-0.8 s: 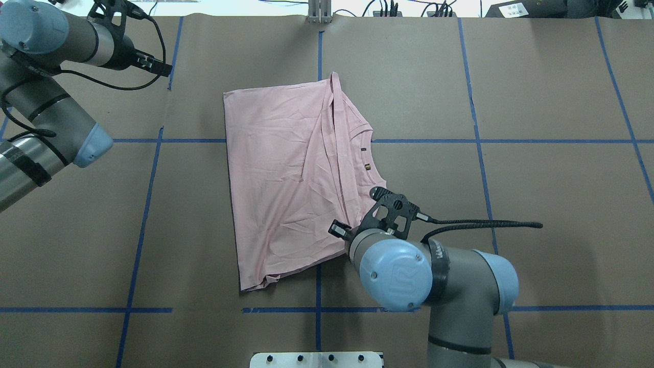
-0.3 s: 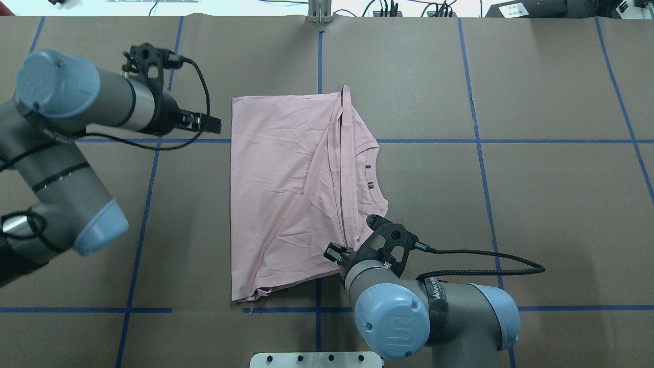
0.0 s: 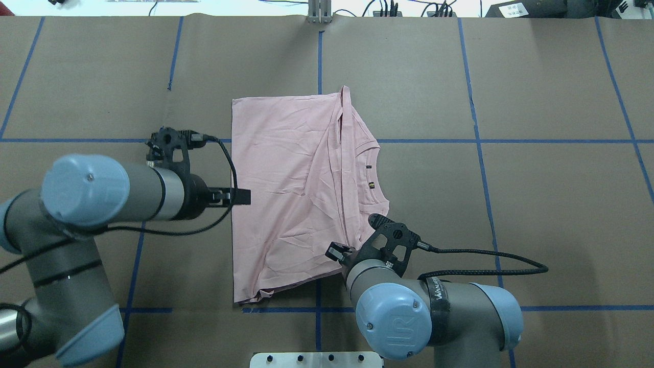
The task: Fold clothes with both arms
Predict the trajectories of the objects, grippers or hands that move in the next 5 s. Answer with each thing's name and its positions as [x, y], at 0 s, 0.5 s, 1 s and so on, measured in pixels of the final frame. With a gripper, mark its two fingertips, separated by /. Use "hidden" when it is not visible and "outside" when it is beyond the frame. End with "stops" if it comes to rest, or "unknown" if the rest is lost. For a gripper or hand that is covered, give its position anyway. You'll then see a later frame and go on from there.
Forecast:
pink shirt: [302, 193] [302, 193] [302, 193] [302, 193] [302, 193] [302, 193] [305, 200] [308, 216] [309, 238] [307, 229] [305, 219]
robot's left gripper: [210, 200]/[248, 200] [234, 273]/[259, 270] [234, 291]/[258, 288] [239, 297]/[255, 296] [241, 299]/[254, 298] [244, 300]/[252, 300] [250, 299]/[251, 299] [235, 313]/[236, 313] [233, 304]/[233, 304] [235, 244]/[236, 244] [232, 204]/[233, 204]
robot's right gripper: [351, 252]/[353, 253] [353, 252]/[355, 253] [354, 252]/[356, 253] [355, 252]/[357, 253] [355, 252]/[357, 253] [355, 252]/[357, 253] [358, 252]/[360, 253] [377, 264]/[379, 266] [384, 274]/[387, 275] [369, 234]/[371, 235] [355, 195]/[357, 196]

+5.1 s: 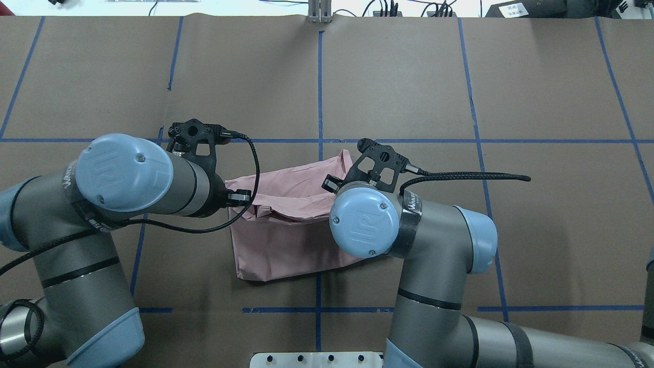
robot's left gripper: [232, 200]/[232, 200] [216, 157]/[219, 157] [179, 117]/[208, 125] [163, 120]/[201, 131] [80, 94]/[118, 117] outside outside outside outside stops
robot's right gripper: [353, 190]/[355, 191] [341, 150]/[344, 152] [332, 107]/[362, 120] [377, 109]/[414, 115] [521, 123]/[564, 114] outside outside outside outside stops

